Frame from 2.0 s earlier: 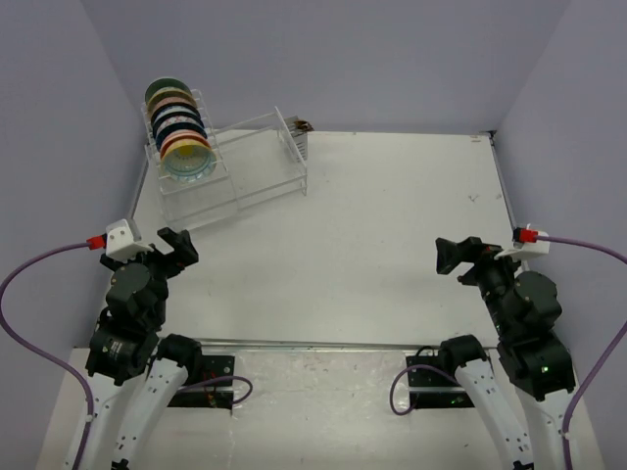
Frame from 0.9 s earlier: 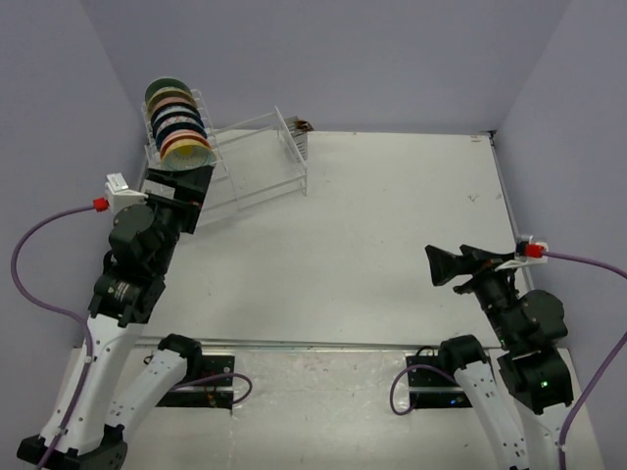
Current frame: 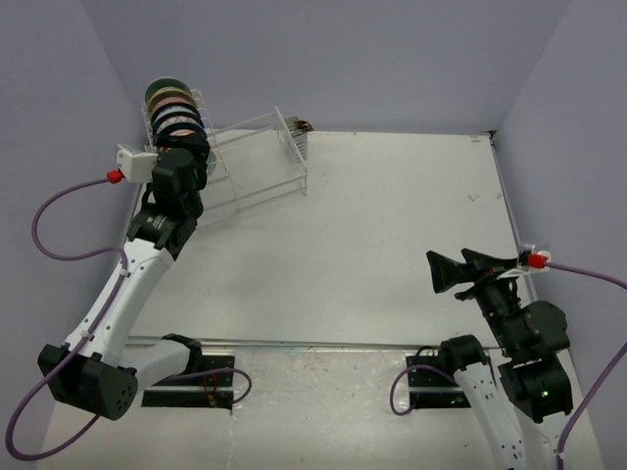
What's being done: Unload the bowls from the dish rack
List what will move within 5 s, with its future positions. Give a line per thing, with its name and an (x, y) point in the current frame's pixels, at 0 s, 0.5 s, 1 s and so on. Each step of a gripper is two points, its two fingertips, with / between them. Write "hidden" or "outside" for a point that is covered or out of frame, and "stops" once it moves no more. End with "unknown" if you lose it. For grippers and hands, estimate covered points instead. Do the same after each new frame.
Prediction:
yellow bowl with teal pattern: (188, 161) (188, 161) (188, 161) (187, 155) (185, 150) (213, 142) (262, 149) (338, 193) (359, 229) (375, 246) (381, 235)
robot's left gripper: (190, 161)/(197, 135) (190, 148)/(192, 142) (192, 143)/(192, 143) (190, 141)/(190, 141) (188, 137)/(188, 137) (205, 141)/(205, 141) (260, 144)/(260, 144) (340, 191)/(340, 191) (376, 244)/(376, 244) (391, 262)/(391, 262) (378, 245)/(395, 274)
robot's right gripper: (430, 250)/(462, 248) (432, 253)/(465, 249) (433, 255)/(467, 250) (433, 255)/(467, 250) (432, 256)/(466, 250) (432, 255)/(465, 249) (429, 246)/(463, 242) (410, 222)/(442, 224) (390, 225)/(418, 231) (388, 242)/(398, 243) (391, 244)/(392, 244)

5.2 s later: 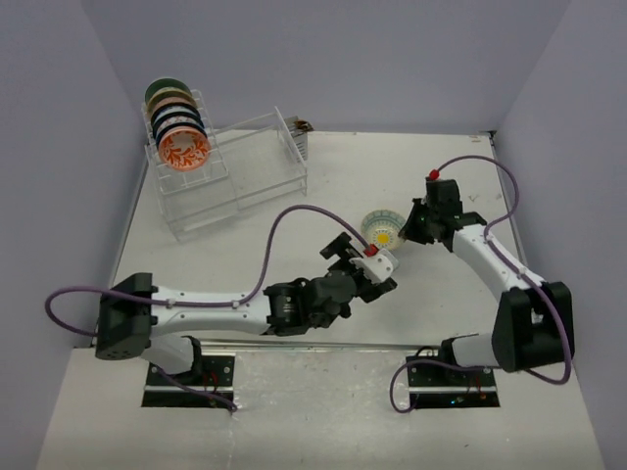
yellow bowl with teal pattern: (384, 230) (389, 193) (390, 186) stops
robot's left gripper: (351, 237)/(380, 266) (262, 250)/(304, 258) (227, 216)/(269, 209) (203, 145)/(230, 113) (182, 147)/(188, 110) (181, 145)/(184, 116) (183, 136)/(184, 127) (184, 130)/(184, 130) (183, 131)/(183, 131) (174, 125)/(174, 125) (182, 130)/(182, 130)
robot's right gripper: (401, 234)/(402, 234) (405, 196)/(406, 196) (404, 180)/(427, 195) (398, 203)/(417, 210) (397, 236)/(413, 235) (400, 246)/(416, 240) stops

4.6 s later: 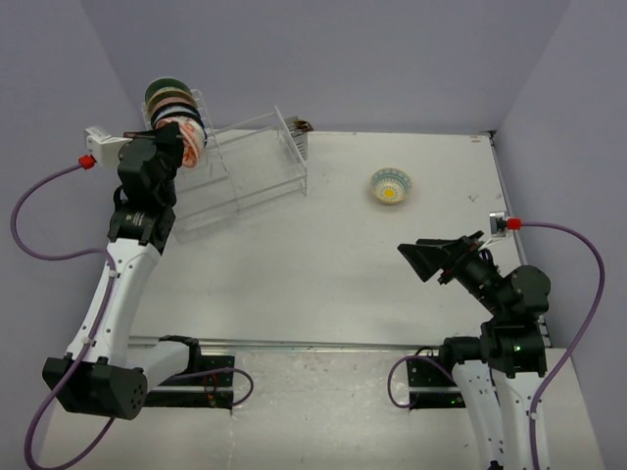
orange and white floral bowl: (180, 143) (188, 148) (193, 151) (194, 149) (201, 156) (231, 164) (268, 173) (295, 217) (312, 234) (322, 241) (332, 249)
robot's left gripper: (173, 123)/(173, 123) (184, 131)/(184, 131) (185, 130)/(185, 130) (183, 130)/(183, 130) (188, 140)/(188, 140) (216, 147)/(216, 147) (257, 153)/(257, 153) (291, 169)/(291, 169) (300, 199)/(300, 199) (304, 209)/(319, 207) (314, 246)/(317, 246)
robot's right gripper: (401, 244)/(418, 239) (400, 242)/(417, 238) (398, 238)/(414, 235) (392, 237)/(408, 235) (376, 234)/(394, 228) (365, 234)/(386, 229) (395, 226)/(423, 227) (410, 235)/(440, 239) (403, 240)/(432, 244) (393, 244)/(421, 248) (396, 249)/(424, 252)

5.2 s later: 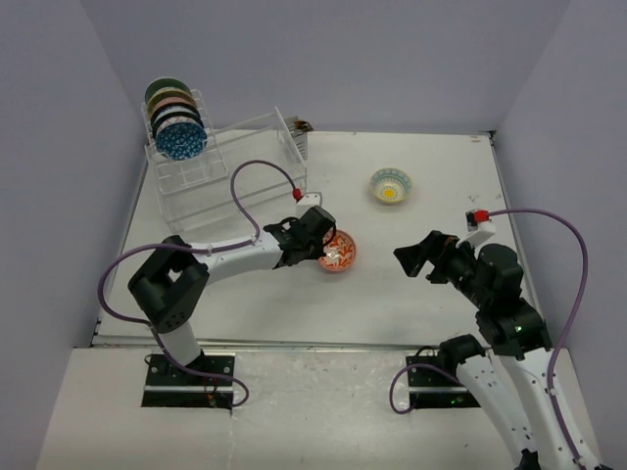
orange and white floral bowl: (335, 252) (345, 246) (353, 235) stops
robot's left gripper: (315, 248)/(315, 248) (330, 239)/(330, 239) (327, 235)/(341, 234) (263, 168)/(298, 156) (187, 143)/(203, 109) (169, 129)/(173, 106) (173, 129)/(177, 111) (177, 128)/(178, 121) (180, 123)/(180, 123) (180, 120)/(180, 120) (174, 115)/(174, 115)
robot's right gripper: (397, 250)/(425, 252) (399, 248)/(427, 250) (400, 248)/(429, 251) (402, 243)/(432, 244) (397, 242)/(425, 242) (400, 251)/(428, 246) (408, 255)/(437, 248) stops

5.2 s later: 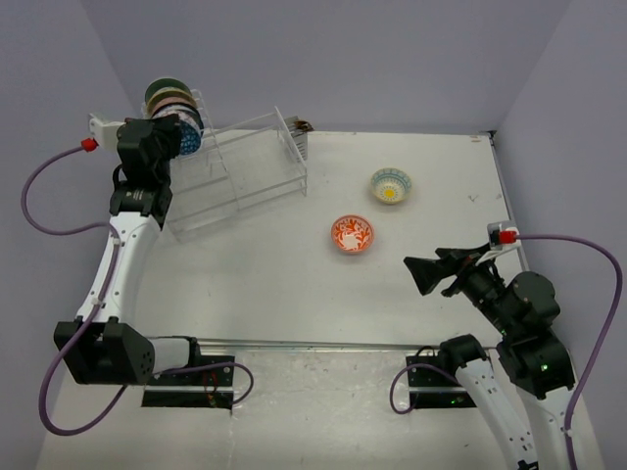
bowl with blue lattice interior: (176, 132) (192, 192) (204, 252) (167, 250) (140, 249) hidden hidden hidden (137, 260) (143, 261) (148, 251)
robot's left gripper: (174, 116)/(174, 116) (166, 110)/(166, 110) (179, 118)/(179, 118) (171, 168)/(199, 149) (137, 227)/(169, 203) (132, 247)/(157, 216) (145, 256)/(161, 223) (144, 288)/(151, 257) (136, 292)/(138, 263) (149, 289)/(149, 281) (139, 286)/(139, 286)
robot's right gripper: (407, 257)/(436, 248) (407, 256)/(436, 247) (405, 254)/(434, 246) (394, 253)/(421, 246) (386, 259)/(410, 250) (385, 258)/(408, 250) (385, 260)/(408, 251) stops

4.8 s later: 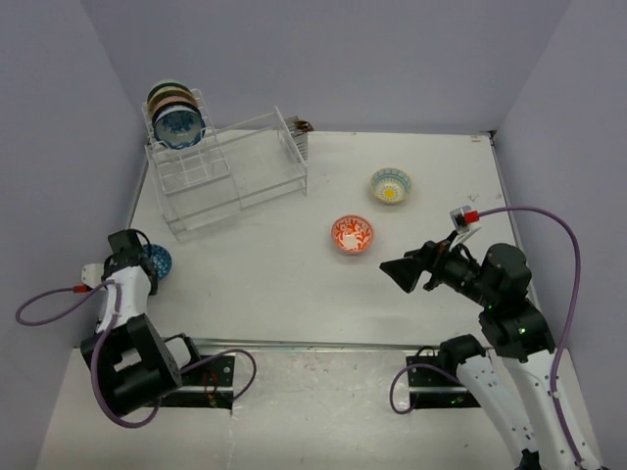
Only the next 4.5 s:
bowl with blue lattice interior: (151, 262) (146, 225) (220, 158) (333, 186) (351, 203) (354, 208) (385, 185) (391, 176) stops
robot's left gripper: (148, 286)/(148, 286) (138, 248)/(138, 248) (203, 171)/(203, 171) (318, 185)/(318, 185) (332, 201)/(332, 201) (339, 208)/(339, 208) (294, 169)/(332, 170) (200, 212)/(238, 215) (189, 223)/(228, 226) (195, 217)/(236, 216)
robot's right gripper: (382, 263)/(404, 253) (384, 262)/(407, 252) (397, 229)/(423, 226) (391, 210)/(415, 212) (376, 212)/(387, 212) (379, 210)/(379, 210) (403, 197)/(404, 197) (409, 178)/(410, 178) (406, 183)/(408, 184) (410, 184)/(413, 186)

